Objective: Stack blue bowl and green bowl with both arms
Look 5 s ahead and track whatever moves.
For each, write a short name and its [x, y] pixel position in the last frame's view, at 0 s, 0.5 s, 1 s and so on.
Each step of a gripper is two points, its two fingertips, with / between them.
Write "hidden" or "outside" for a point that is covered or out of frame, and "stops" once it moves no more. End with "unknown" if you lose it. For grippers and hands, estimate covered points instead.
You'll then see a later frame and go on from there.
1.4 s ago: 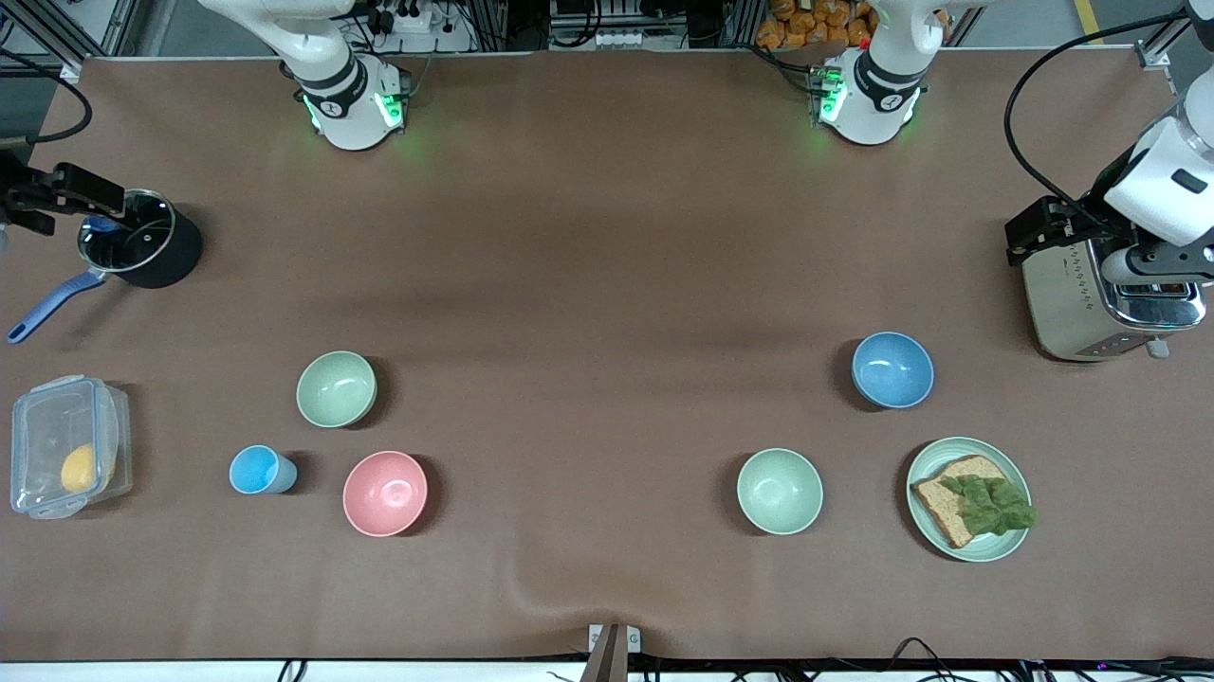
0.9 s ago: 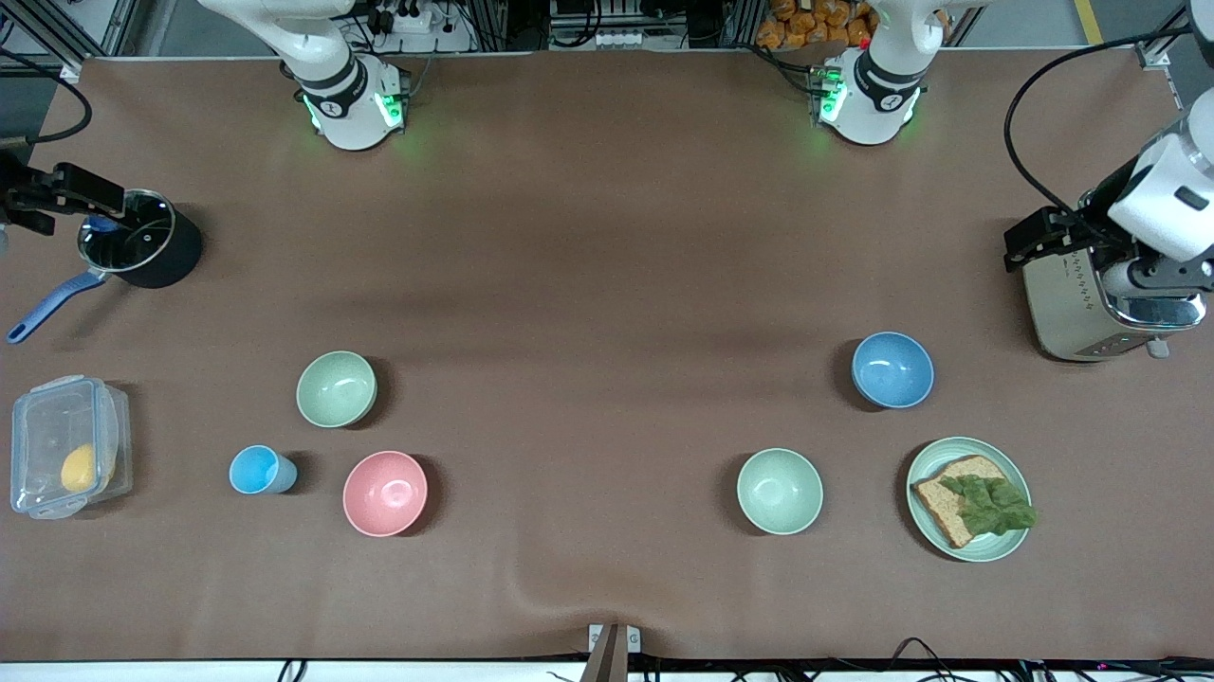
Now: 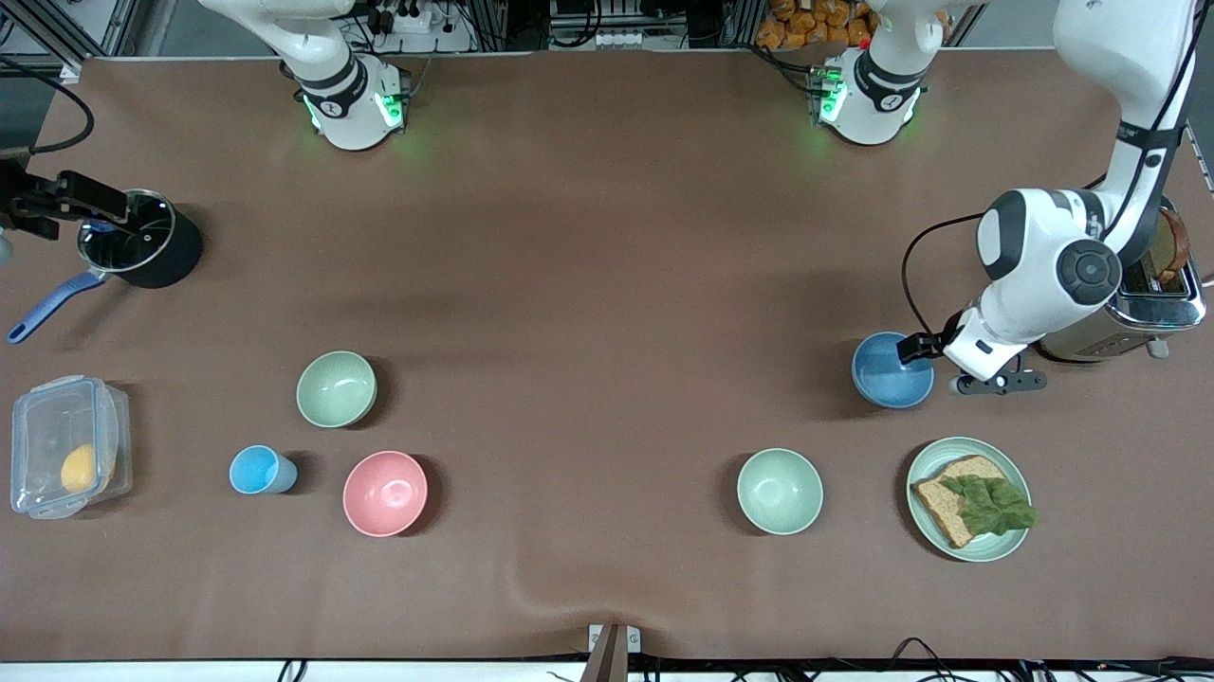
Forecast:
blue bowl: [892, 369] [892, 369] [892, 369] [890, 369] [895, 378] [909, 394] stops
green bowl: [336, 388] [336, 388] [336, 388] [336, 388] [336, 388] [336, 388] [352, 388] [376, 398] [437, 398] [527, 386] [634, 368]
robot's left gripper: [906, 362]/[958, 358] [900, 364]/[950, 361] [906, 366]/[935, 363] [923, 370]/[926, 370] [932, 380]/[934, 380] [948, 396]/[951, 396] stops
robot's right gripper: [64, 234]/[139, 228] [102, 269]/[170, 263] [195, 353]/[253, 347] [269, 393]/[321, 388] [285, 397]/[334, 394] [302, 403]/[343, 400] [324, 398]/[330, 398] [344, 398]/[347, 398] [398, 393]/[401, 394] [500, 372]/[503, 373] [611, 359]/[614, 360]

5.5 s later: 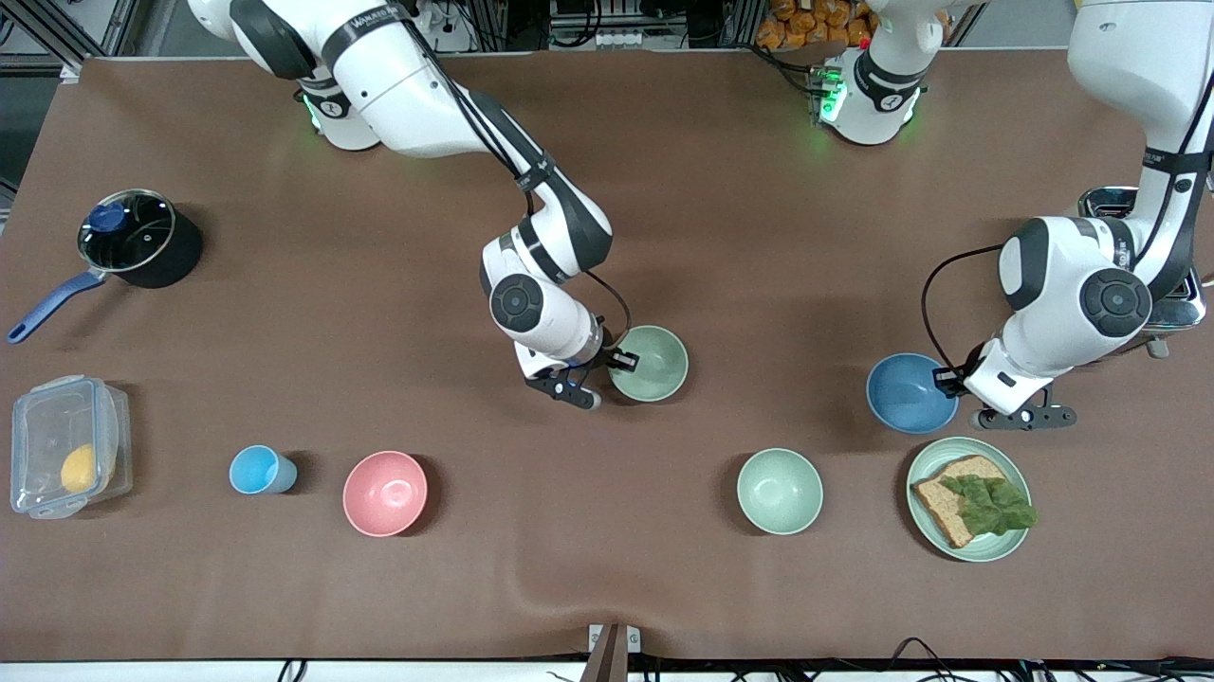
blue bowl: [912, 394] [906, 393] [861, 382] [767, 374] [685, 369] [665, 368] [652, 362] stops
robot's left gripper: [951, 395]/[954, 395] [950, 393]/[952, 393] [904, 383]/[907, 382] [800, 361]/[802, 361] [716, 358]/[718, 357] [701, 359]/[703, 358] [688, 351]/[690, 350] [680, 345]/[682, 344] [679, 345]/[682, 344] [677, 346]/[679, 345] [666, 355]/[688, 345]
robot's right gripper: [612, 360]/[628, 366] [561, 364]/[600, 395] [561, 370]/[589, 411] [582, 372]/[605, 413] [583, 372]/[605, 414] [580, 373]/[601, 415] stops

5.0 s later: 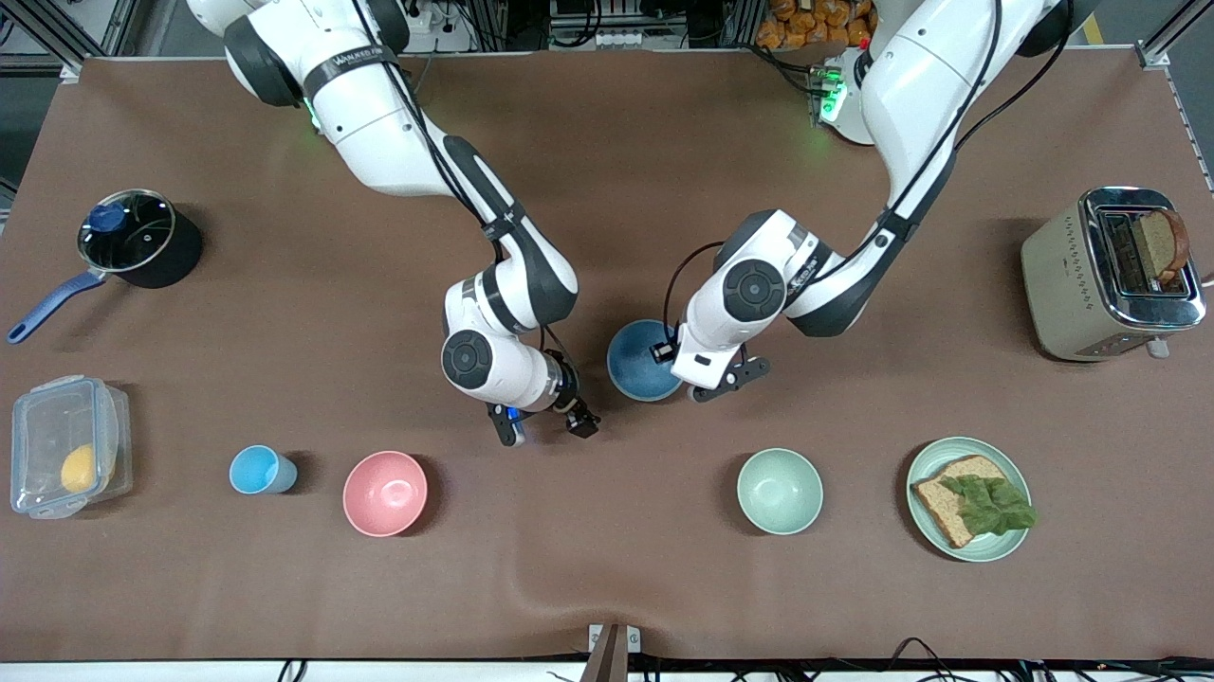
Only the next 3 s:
robot's left gripper: [666, 358]/[690, 347] [703, 393]/[751, 367] [863, 361]/[927, 342] [969, 317]/[1046, 312] [998, 295]/[1076, 291] [1017, 283]/[1096, 278] [1017, 280]/[1097, 276]
robot's right gripper: [576, 377]/[596, 420] [573, 382]/[593, 425] [510, 409]/[540, 449] [413, 428]/[453, 459] [339, 425]/[390, 440] [236, 360]/[293, 364] [140, 295]/[207, 296]

